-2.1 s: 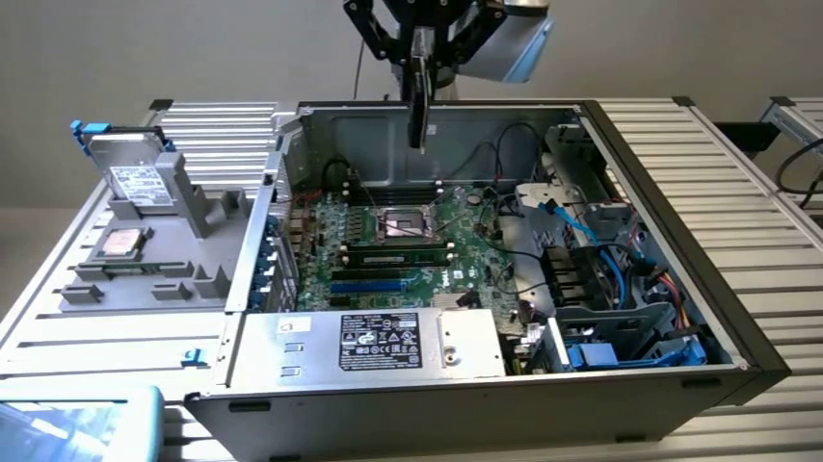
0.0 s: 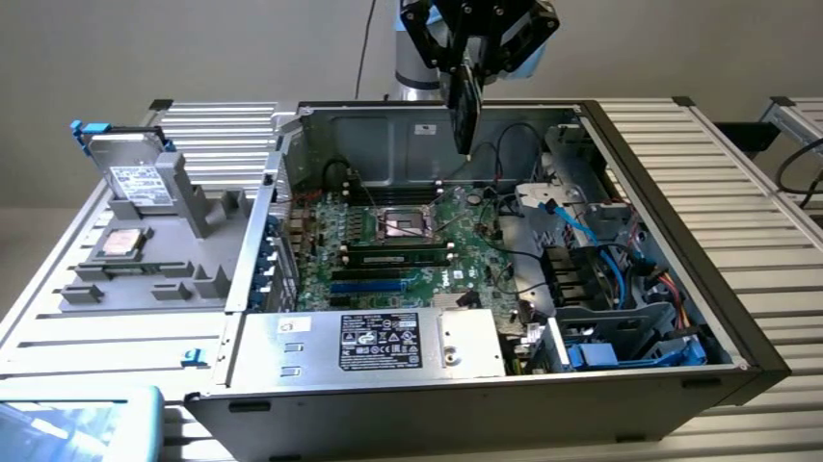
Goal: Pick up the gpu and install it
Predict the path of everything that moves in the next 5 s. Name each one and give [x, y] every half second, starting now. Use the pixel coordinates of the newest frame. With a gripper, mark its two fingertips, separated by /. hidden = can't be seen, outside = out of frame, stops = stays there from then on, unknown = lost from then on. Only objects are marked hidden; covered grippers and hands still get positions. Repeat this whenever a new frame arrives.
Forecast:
graphics card: [462, 101] [461, 102] [460, 102] [459, 103] [457, 103] [454, 103] [452, 103] [450, 104] [448, 105] stops
gripper: [470, 99]/[451, 98] [470, 99]/[451, 98] [469, 99]/[450, 99] [466, 99]/[448, 99] [463, 98]/[445, 99] [461, 98]/[443, 100] [458, 99]/[442, 102] [456, 100]/[440, 104] [454, 101]/[439, 106] [452, 103]/[439, 109] [450, 106]/[438, 112]

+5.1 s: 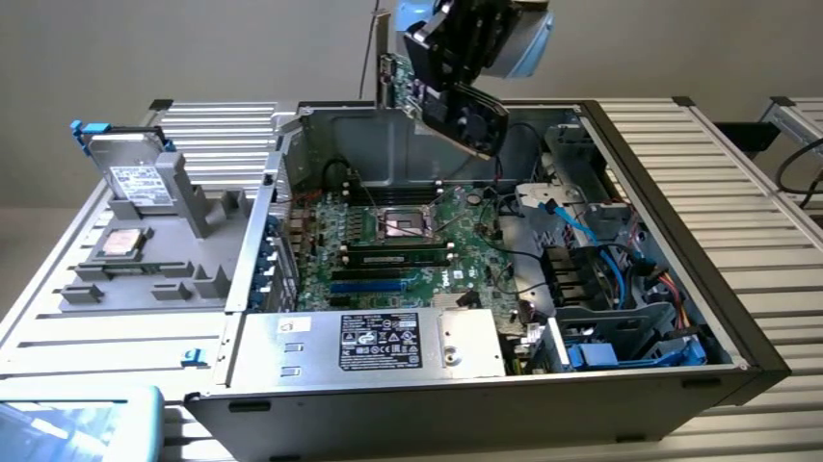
graphics card: [442, 108] [441, 110] [438, 111] [436, 113] [434, 115] [433, 118] [432, 121] [431, 123] [431, 126] stops
gripper: [450, 106]/[438, 113] [448, 109]/[437, 117] [447, 112]/[437, 120] [445, 116]/[438, 124] [444, 118]/[438, 128] [443, 120]/[439, 129] [442, 122]/[439, 132] [441, 124]/[440, 135] stops

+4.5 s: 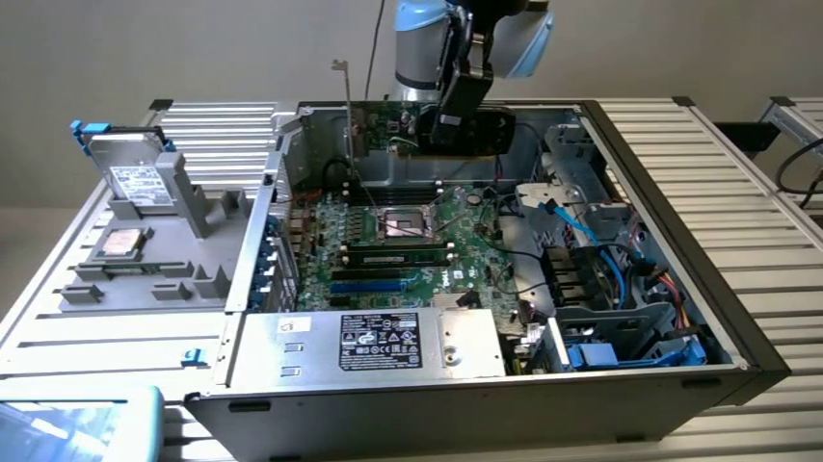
graphics card: [431, 128] [427, 131] [424, 134] [420, 139] [415, 147] [409, 155] [404, 163] [400, 171] [399, 173] [397, 177] [393, 184]
gripper: [441, 128]/[442, 138] [440, 128]/[441, 139] [436, 131]/[437, 141] [429, 137]/[430, 147] [422, 143]/[423, 154] [418, 151]/[419, 163] [413, 160]/[414, 172] [410, 167]/[411, 179] [410, 169]/[411, 181] [406, 172]/[408, 184] [403, 180]/[405, 192]

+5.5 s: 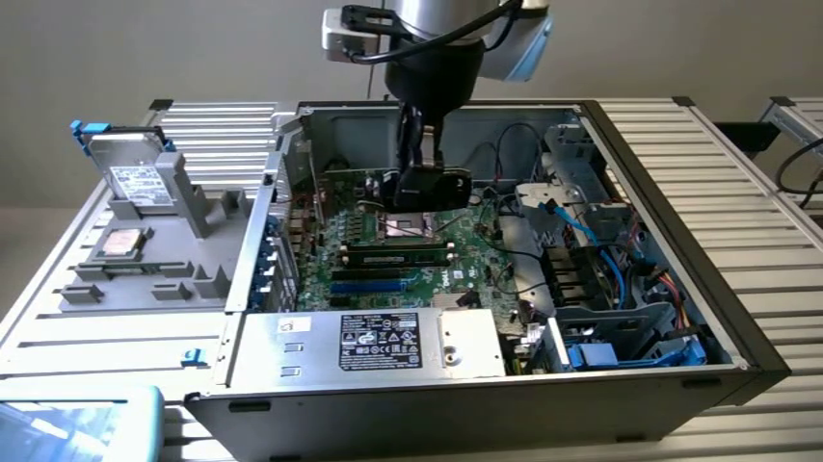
graphics card: [393, 191] [393, 198] [393, 203] [393, 207] [390, 213] [387, 219] [384, 225] [382, 230] [378, 235] [375, 239] [373, 244]
gripper: [404, 188]/[405, 200] [403, 195]/[405, 207] [403, 199]/[404, 212] [403, 202]/[404, 215] [400, 209]/[401, 222] [398, 216]/[400, 229] [394, 221]/[395, 235] [393, 226]/[394, 239] [388, 229]/[389, 243] [386, 235]/[386, 248] [385, 240]/[385, 253]

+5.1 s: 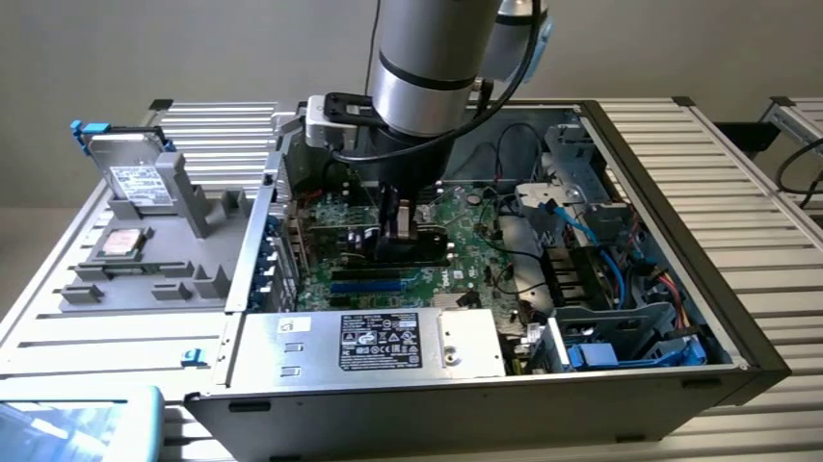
graphics card: [373, 245] [370, 249] [368, 252] [365, 255] [361, 258] [359, 261] stops
gripper: [384, 241]/[385, 254] [382, 245]/[382, 258] [380, 248]/[380, 261] [377, 250]/[378, 263] [374, 255]/[375, 268] [373, 257]/[373, 270] stops

